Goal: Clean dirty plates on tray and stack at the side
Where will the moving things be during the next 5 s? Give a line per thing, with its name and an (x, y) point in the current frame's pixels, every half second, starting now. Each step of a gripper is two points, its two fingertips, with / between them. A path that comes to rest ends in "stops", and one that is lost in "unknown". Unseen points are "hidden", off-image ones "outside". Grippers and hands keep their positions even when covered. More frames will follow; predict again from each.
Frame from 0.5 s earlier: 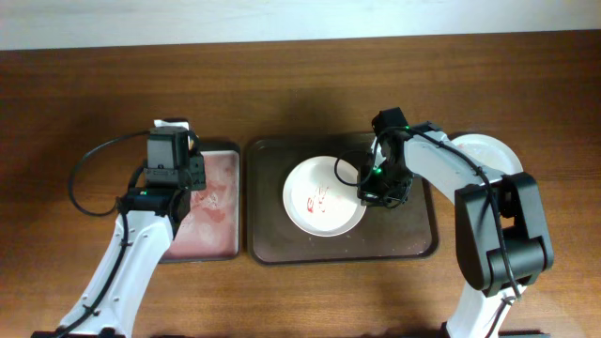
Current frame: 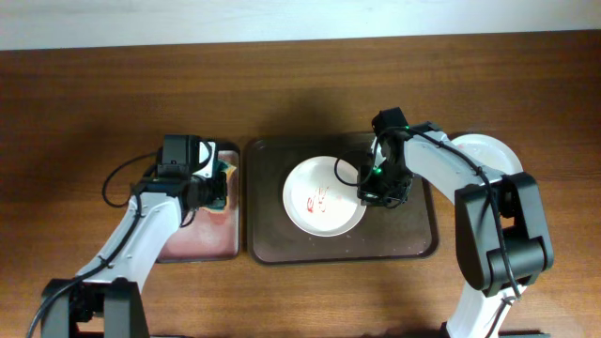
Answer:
white plate with red stain: (324, 196) (316, 200) (309, 205) (309, 204) (326, 193) (352, 165) (344, 152) (349, 144) (484, 161) (480, 169) (480, 169)
green and yellow sponge: (220, 187) (264, 195) (309, 203) (263, 186) (224, 183) (216, 191) stops
robot's left gripper: (214, 186)/(214, 186) (298, 177)/(298, 177) (306, 204)/(306, 204) (273, 172)/(273, 172) (207, 179)/(207, 179) (198, 190)/(225, 186) (197, 191)/(226, 186) (197, 191)/(227, 187) (197, 193)/(226, 188) (190, 197)/(230, 190) (187, 224)/(233, 215)
robot's right gripper: (363, 204)/(363, 204) (350, 208)/(350, 208) (347, 209)/(347, 209) (342, 207)/(354, 209) (353, 209)/(353, 209) (410, 165)/(411, 165) (366, 158)/(366, 158) (389, 148)/(389, 148) (518, 184)/(521, 186) (419, 173)/(440, 182) (392, 201)/(437, 204)

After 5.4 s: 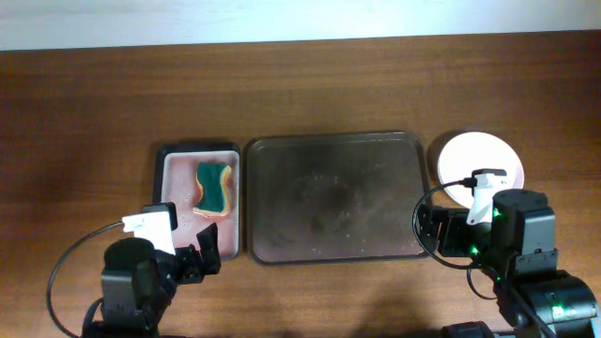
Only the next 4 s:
robot's left gripper: (165, 231)/(215, 227) (165, 231)/(215, 227) (165, 232)/(215, 227) (165, 232)/(215, 227) (165, 232)/(215, 227) (156, 229)/(205, 221) (160, 214)/(210, 215) stops
robot's right gripper: (420, 208)/(471, 210) (415, 207)/(465, 209) (420, 203)/(470, 197) (411, 207)/(458, 202) stops

